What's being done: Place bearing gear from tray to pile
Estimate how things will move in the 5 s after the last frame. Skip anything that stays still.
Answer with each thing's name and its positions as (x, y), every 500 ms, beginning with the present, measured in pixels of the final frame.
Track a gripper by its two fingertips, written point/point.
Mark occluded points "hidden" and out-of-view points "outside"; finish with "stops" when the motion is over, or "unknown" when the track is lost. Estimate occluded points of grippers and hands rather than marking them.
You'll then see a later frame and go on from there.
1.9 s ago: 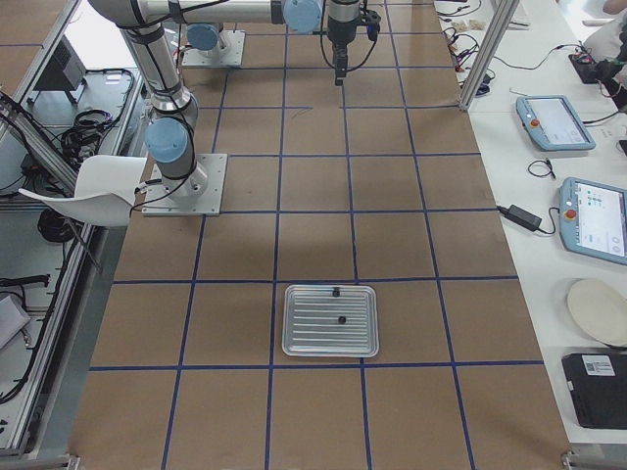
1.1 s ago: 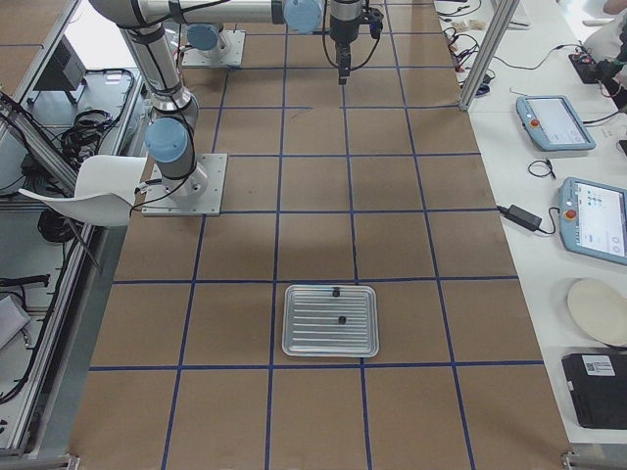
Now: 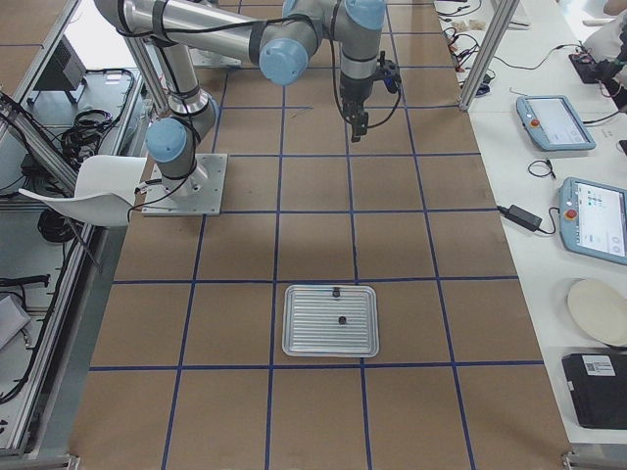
robot's right gripper: (344, 137)/(354, 162) (342, 216)/(356, 243) (337, 276)/(350, 305) (338, 298)/(351, 325) (339, 304)/(349, 326) (340, 310)/(348, 326) (342, 315)/(347, 327) (342, 317)/(345, 325) (349, 294)/(353, 301) (377, 216)/(381, 221) (367, 143)/(368, 148)

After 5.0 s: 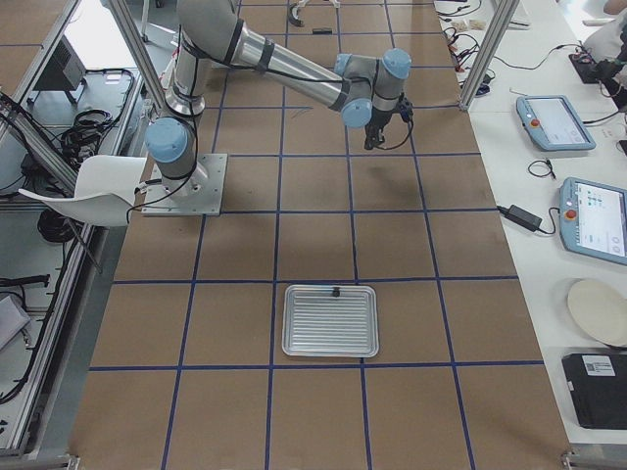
robot's left gripper: outside/(325, 2) outside/(326, 2) outside/(327, 3) outside/(327, 7) (323, 9)/(322, 21) (322, 40)/(320, 53) (323, 63)/(321, 76) (328, 77)/(326, 90) (331, 86)/(329, 98) (328, 93)/(327, 100) (326, 94)/(325, 100)
robot's right gripper: (368, 148)/(370, 153) (349, 95)/(350, 99) (332, 80)/(333, 84) (335, 80)/(336, 88) (355, 88)/(359, 106) (360, 125)/(372, 144) (355, 177)/(376, 196) (340, 242)/(367, 257) (327, 283)/(357, 292) (327, 290)/(356, 297) (327, 290)/(356, 295)

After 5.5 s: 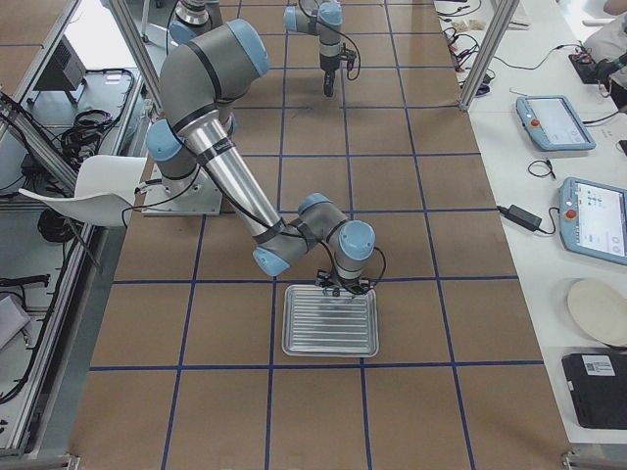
small black bearing gear: (336, 292) (336, 287) (335, 282) (335, 277) hidden hidden hidden hidden hidden hidden hidden
robot's left gripper: (329, 92)/(328, 96) (343, 71)/(343, 75) (352, 37)/(353, 41) (344, 13)/(345, 17) (330, 10)/(331, 13) (324, 12)/(325, 15) (321, 17)/(322, 19) (320, 15)/(322, 20) outside/(331, 8) (342, 0)/(343, 10) (346, 19)/(346, 31)
robot's right gripper: (326, 290)/(352, 295) (326, 291)/(345, 295) (329, 293)/(339, 295) (331, 276)/(340, 280) (344, 215)/(351, 220) (348, 148)/(353, 154) (340, 106)/(342, 112) (331, 91)/(331, 97) (331, 89)/(330, 98) (343, 83)/(346, 101) (353, 66)/(356, 86)

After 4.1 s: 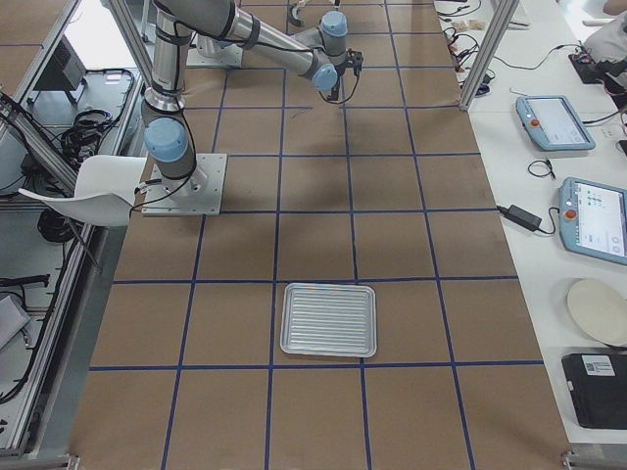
robot's left gripper: outside/(334, 6) (345, 4)/(345, 14) (345, 27)/(345, 39) (338, 55)/(335, 69) (328, 73)/(325, 87) (329, 79)/(326, 93) (331, 86)/(327, 99) (329, 94)/(327, 100) (328, 95)/(327, 99) (338, 79)/(338, 83) (357, 35)/(357, 38)
robot's right gripper: (334, 87)/(334, 99) (347, 81)/(350, 99) (352, 62)/(356, 82) (339, 57)/(344, 77) (341, 63)/(345, 82) (345, 63)/(349, 82) stops

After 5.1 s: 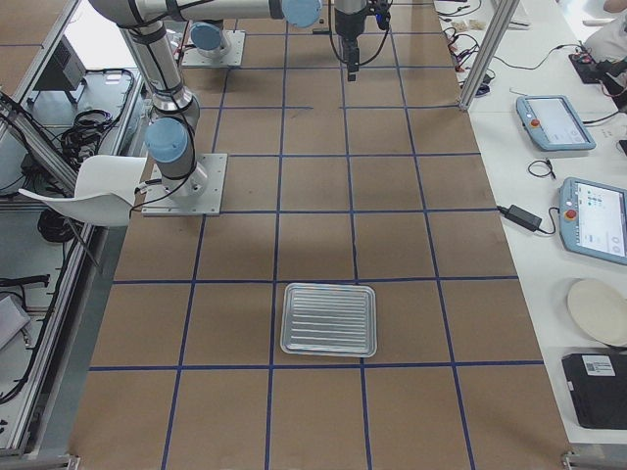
robot's left gripper: (358, 27)/(358, 30) (345, 6)/(345, 9) (330, 6)/(331, 8) (324, 9)/(325, 11) (321, 12)/(322, 14) (320, 13)/(321, 15) (319, 14)/(320, 16) (320, 7)/(323, 14) outside outside outside

